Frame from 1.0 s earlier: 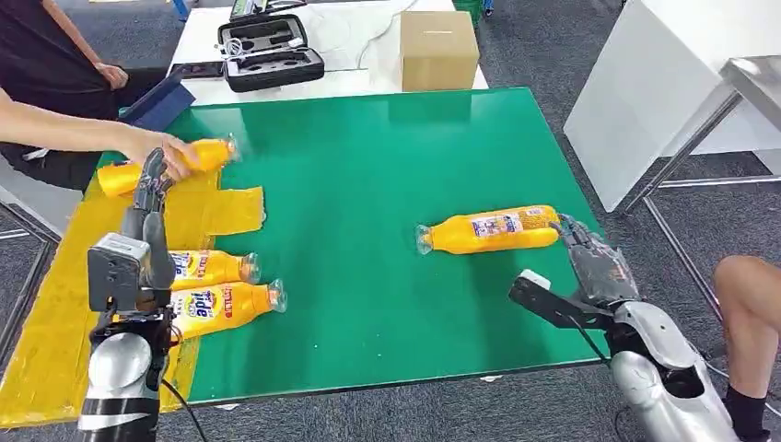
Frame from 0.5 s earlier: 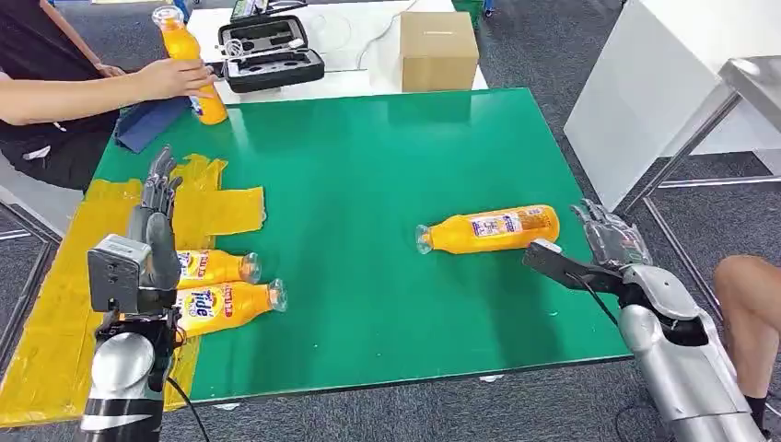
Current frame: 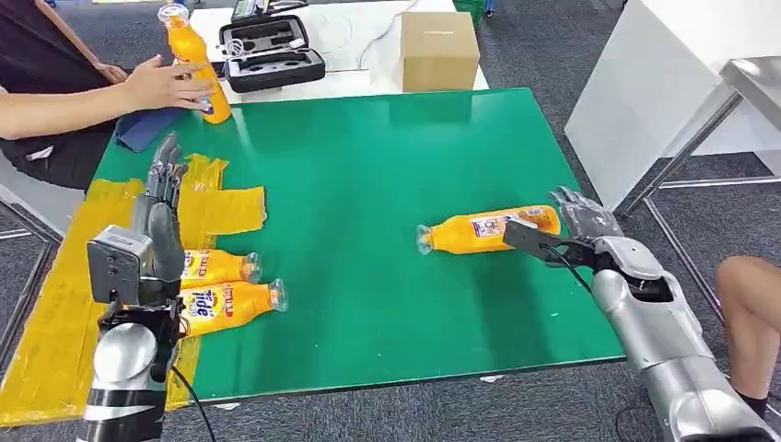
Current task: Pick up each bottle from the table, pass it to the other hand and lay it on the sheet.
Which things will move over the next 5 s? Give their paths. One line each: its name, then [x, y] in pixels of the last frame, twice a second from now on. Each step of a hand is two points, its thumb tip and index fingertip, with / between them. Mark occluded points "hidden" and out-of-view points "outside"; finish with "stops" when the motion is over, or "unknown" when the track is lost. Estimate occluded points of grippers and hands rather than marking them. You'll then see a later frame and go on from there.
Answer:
orange detergent bottle: [492, 230] [492, 230] [492, 230] [492, 232] [496, 248] [481, 245] [432, 222] [372, 196] [320, 203] [280, 233] [254, 252]
orange detergent bottle: [181, 270] [181, 270] [120, 208] [124, 143] [170, 95] [174, 87] stops
orange detergent bottle: [203, 309] [203, 309] [203, 309] [203, 309] [203, 309] [202, 310] [200, 312] [146, 255] [126, 167] [144, 102] [140, 106]
left robot hand: [160, 205]/[172, 134] [156, 200]/[171, 126] [151, 190]/[171, 120] [148, 187]/[171, 120] [155, 186]/[180, 121] [173, 202]/[202, 140] [220, 254]/[235, 187] [271, 273]/[256, 194] [297, 269]/[269, 177] [300, 267]/[277, 166] [290, 275]/[263, 175]
right robot hand: [532, 233]/[550, 193] [515, 238]/[526, 199] [503, 242]/[509, 199] [508, 248]/[514, 212] [515, 263]/[521, 231] [503, 262]/[507, 227] [465, 247]/[464, 199] [415, 231]/[411, 173] [371, 241]/[363, 180] [337, 270]/[325, 206] [312, 298]/[299, 226]
human hand on the left: [161, 56]/[204, 67] [107, 263]/[90, 297] [83, 205]/[63, 228] [127, 121]/[138, 138] [170, 86]/[190, 96] [150, 127]/[178, 153] [139, 263]/[138, 288] [131, 240]/[112, 263] [137, 147]/[131, 168] [141, 86]/[156, 101] [111, 64]/[123, 71]
human hand on the right: [115, 81]/[126, 83] [111, 85]/[123, 87] [110, 84]/[123, 85] [111, 84]/[123, 85] [113, 86]/[125, 89] [110, 89]/[123, 92] [108, 90]/[124, 92] [107, 90]/[125, 93] [107, 88]/[125, 91] [108, 75]/[125, 79] [112, 42]/[127, 48]

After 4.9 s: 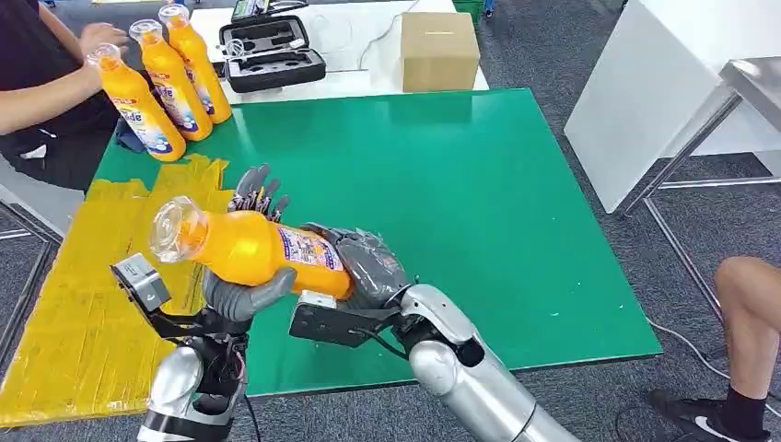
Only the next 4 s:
orange detergent bottle: [257, 252] [239, 255] [255, 252] [262, 234] [209, 252] [159, 270] [146, 272] [154, 274] [161, 277]
left robot hand: [290, 274]/[262, 167] [288, 283]/[267, 205] [304, 279]/[268, 209] [262, 268]/[247, 196] [221, 278]/[215, 219] [188, 289]/[185, 240] [172, 289]/[171, 235] [186, 289]/[186, 226] [203, 294]/[203, 225]
right robot hand: [314, 297]/[300, 226] [307, 303]/[297, 225] [305, 310]/[283, 219] [311, 291]/[304, 203] [335, 261]/[332, 181] [352, 240]/[349, 164] [355, 237]/[351, 161] [364, 237]/[361, 161] [373, 234]/[372, 160]
human hand on the left: [107, 57]/[120, 65] [124, 89]/[139, 98] [118, 135]/[129, 147] [111, 147]/[121, 159] [107, 149]/[117, 161] [104, 152]/[113, 165] [89, 155]/[95, 169] [88, 200]/[81, 219] [118, 264]/[95, 291]
human hand on the right: [111, 32]/[127, 39] [115, 81]/[129, 85] [110, 80]/[124, 86] [102, 82]/[116, 88] [104, 82]/[117, 88] stops

